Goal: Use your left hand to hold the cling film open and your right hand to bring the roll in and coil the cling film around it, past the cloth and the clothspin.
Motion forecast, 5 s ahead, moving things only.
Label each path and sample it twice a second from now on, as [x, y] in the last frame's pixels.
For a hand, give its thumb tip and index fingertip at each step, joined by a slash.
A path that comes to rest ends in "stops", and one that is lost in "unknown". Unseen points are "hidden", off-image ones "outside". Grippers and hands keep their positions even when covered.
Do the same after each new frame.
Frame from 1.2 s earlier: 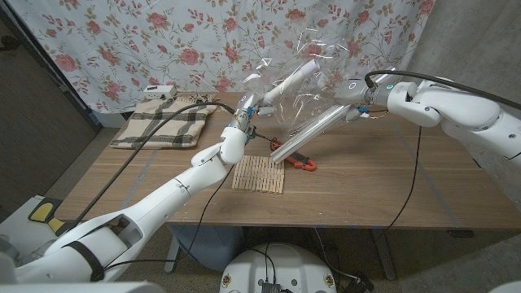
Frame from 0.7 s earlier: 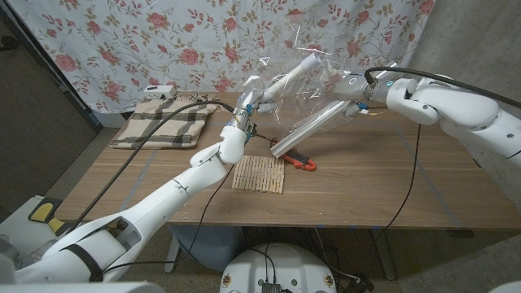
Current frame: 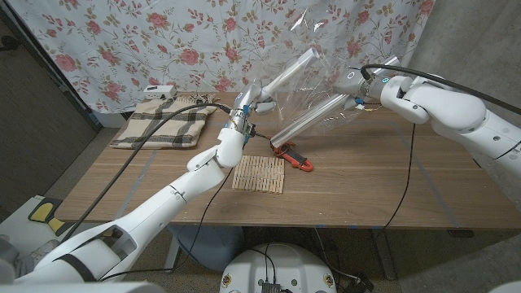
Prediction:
cling film roll: [336, 102] [336, 97] [336, 93] [331, 88] [324, 81] [313, 76] [304, 72] [297, 70] [294, 71] [291, 69] [288, 65]
white tube with film: [287, 75] [286, 74] [286, 74] [285, 75] [283, 80] [277, 83] [274, 86] [271, 90] [269, 95] [274, 96] [278, 98]
left robot hand: [279, 85]/[268, 82] [280, 85]/[268, 82] [280, 85]/[268, 82] [279, 87]/[268, 84] [278, 93]/[266, 88] [272, 96]/[261, 91] [269, 98]/[258, 93] [265, 102]/[254, 95] [260, 107]/[250, 99] [261, 107]/[253, 99] [264, 108]/[256, 100]
right robot hand: [337, 104]/[326, 87] [337, 100]/[326, 83] [336, 96]/[325, 80] [331, 91]/[319, 74] [323, 84]/[312, 67] [312, 80]/[302, 63] [305, 78]/[296, 61] [300, 77]/[292, 60] [299, 77]/[290, 60] [298, 76]/[289, 59] [296, 71]/[288, 55]

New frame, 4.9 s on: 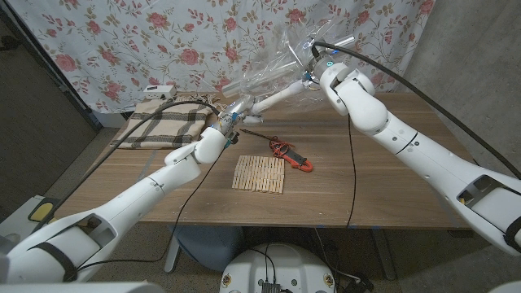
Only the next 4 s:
cling film roll: [289, 66] [284, 63] [275, 66] [271, 70] [268, 75] stops
white tube with film: [278, 98] [278, 98] [275, 97] [272, 95] [269, 94] [267, 92] [265, 90] stops
left robot hand: [264, 108]/[256, 100] [265, 108]/[256, 100] [264, 107]/[256, 98] [263, 105]/[254, 97] [262, 103]/[253, 95] [260, 100]/[251, 93] [259, 98]/[250, 90] stops
right robot hand: [297, 72]/[288, 55] [294, 68]/[285, 53] [287, 71]/[278, 55] [284, 75]/[275, 58] [281, 79]/[273, 62] stops

